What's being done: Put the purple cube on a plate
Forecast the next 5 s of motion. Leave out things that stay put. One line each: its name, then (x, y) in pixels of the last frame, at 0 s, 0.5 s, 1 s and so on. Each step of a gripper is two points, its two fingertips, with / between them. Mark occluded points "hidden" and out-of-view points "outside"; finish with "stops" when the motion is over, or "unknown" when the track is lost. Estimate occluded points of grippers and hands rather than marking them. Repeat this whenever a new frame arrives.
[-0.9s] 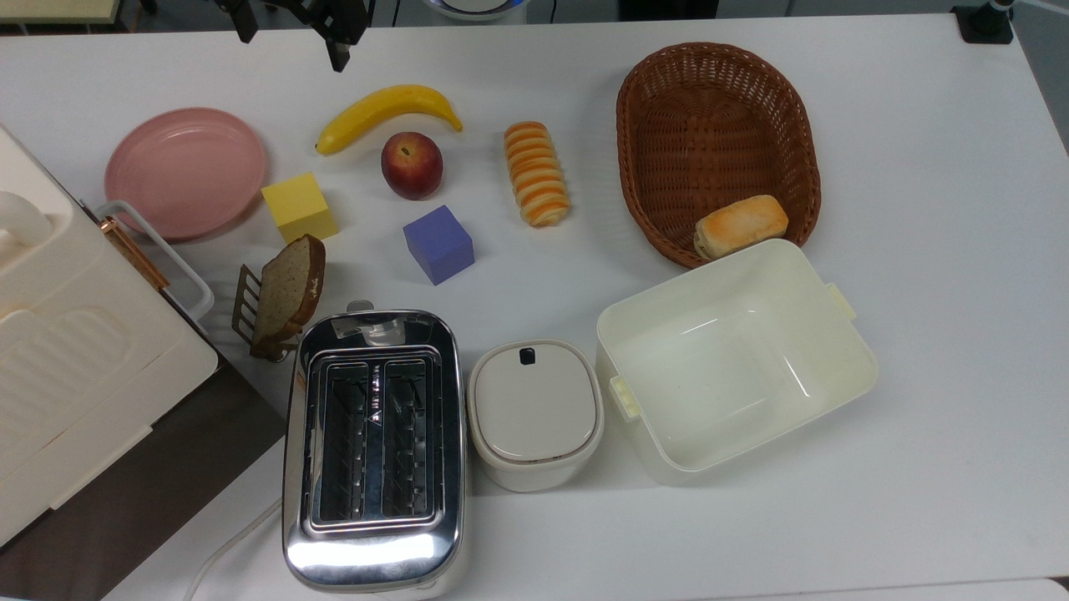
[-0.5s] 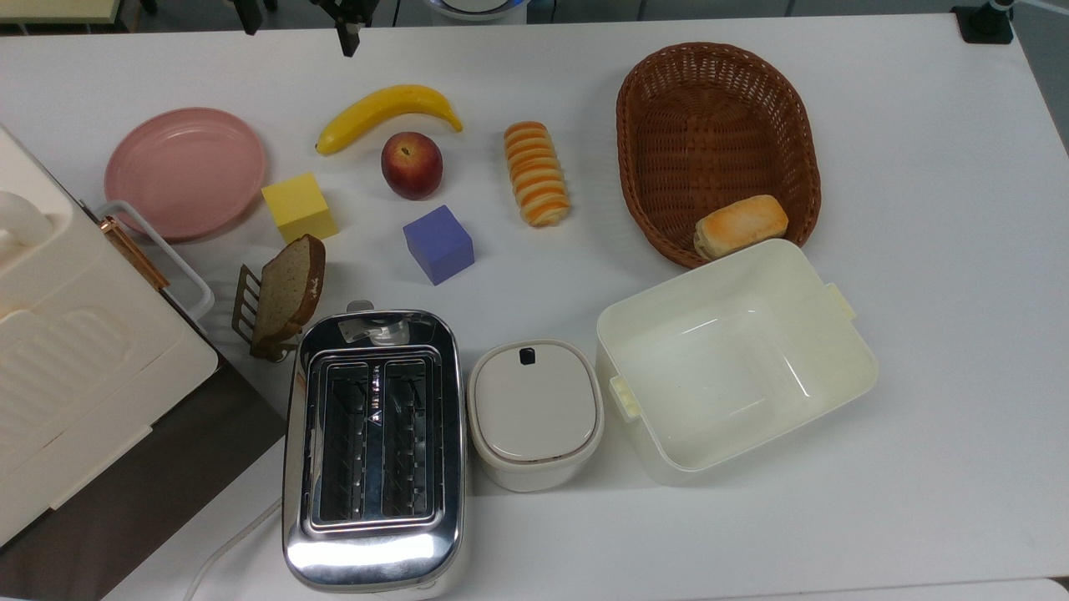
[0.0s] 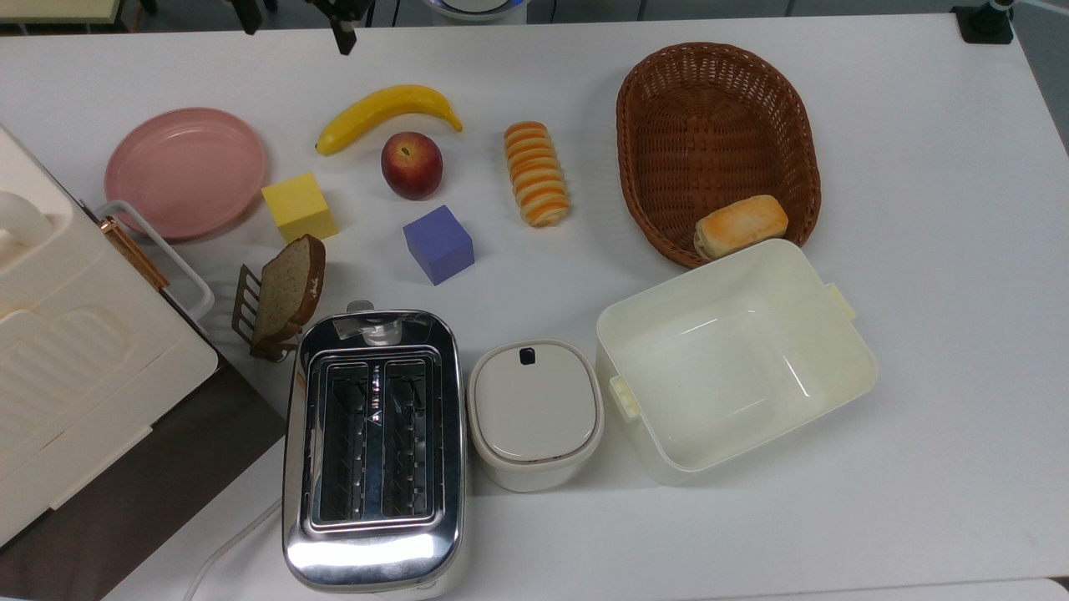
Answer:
black robot gripper: (251, 33)/(344, 53) (315, 90)/(394, 123) (365, 147)/(419, 192) (411, 199)/(465, 244) (425, 216)/(479, 257) (423, 220)/(477, 262) (421, 219)/(476, 259) (416, 219)/(467, 259) (413, 215)/(461, 257) stops

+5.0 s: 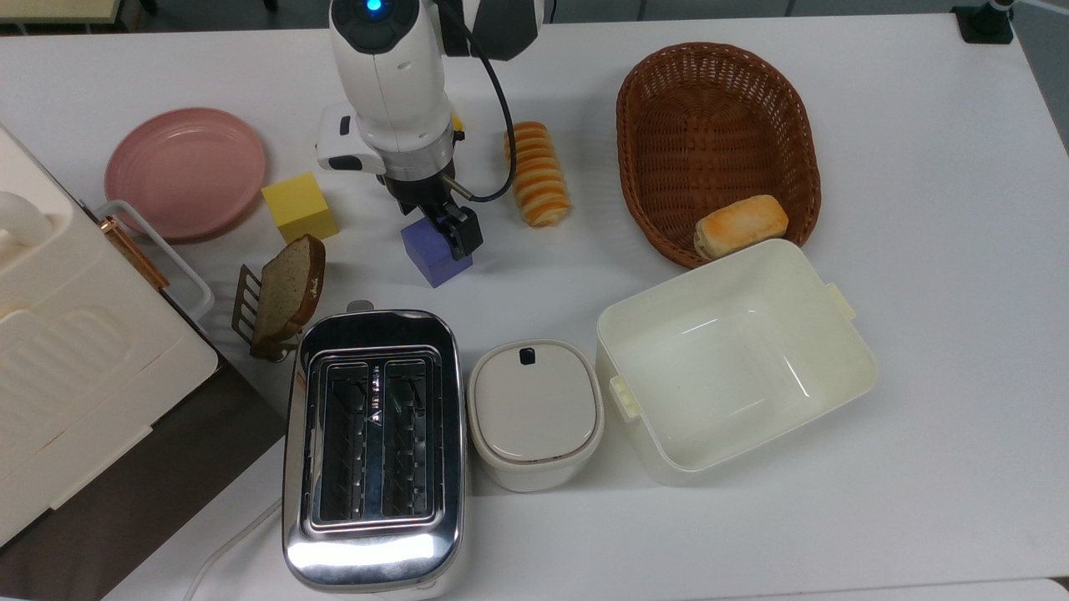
purple cube: (438, 249) (434, 247) (426, 245) (366, 190) (251, 142) (187, 155) (181, 164) (166, 153) (174, 162) stops
black robot gripper: (409, 217)/(458, 260) (415, 229)/(444, 255) (408, 227)/(436, 254) (346, 170)/(378, 198) (229, 118)/(261, 146) (164, 130)/(195, 159) (157, 141)/(188, 169) (141, 128)/(175, 157) (132, 120)/(186, 160) (138, 123)/(203, 164) (331, 121)/(422, 145)

